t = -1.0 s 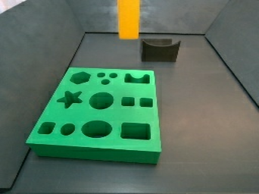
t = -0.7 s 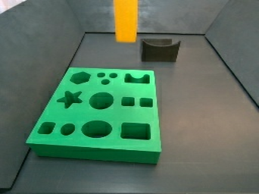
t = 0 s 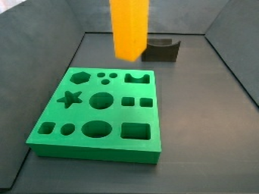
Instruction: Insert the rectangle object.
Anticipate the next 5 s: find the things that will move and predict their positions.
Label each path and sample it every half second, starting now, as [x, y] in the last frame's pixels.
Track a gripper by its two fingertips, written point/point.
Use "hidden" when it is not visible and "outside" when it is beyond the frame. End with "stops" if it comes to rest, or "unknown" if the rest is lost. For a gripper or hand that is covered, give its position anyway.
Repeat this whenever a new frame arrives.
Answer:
orange rectangular block: [129, 11] [136, 20] [132, 35] [128, 55] [131, 72] [139, 89] [136, 99] [136, 95] [142, 96] [148, 96] [154, 99]
gripper: outside outside outside [138, 36]/[132, 25] [144, 66]/[143, 52] [145, 79]/[145, 63] [143, 89]/[143, 73] [144, 86]/[143, 70] [156, 90]/[154, 74] [162, 90]/[159, 74] [171, 92]/[167, 77]

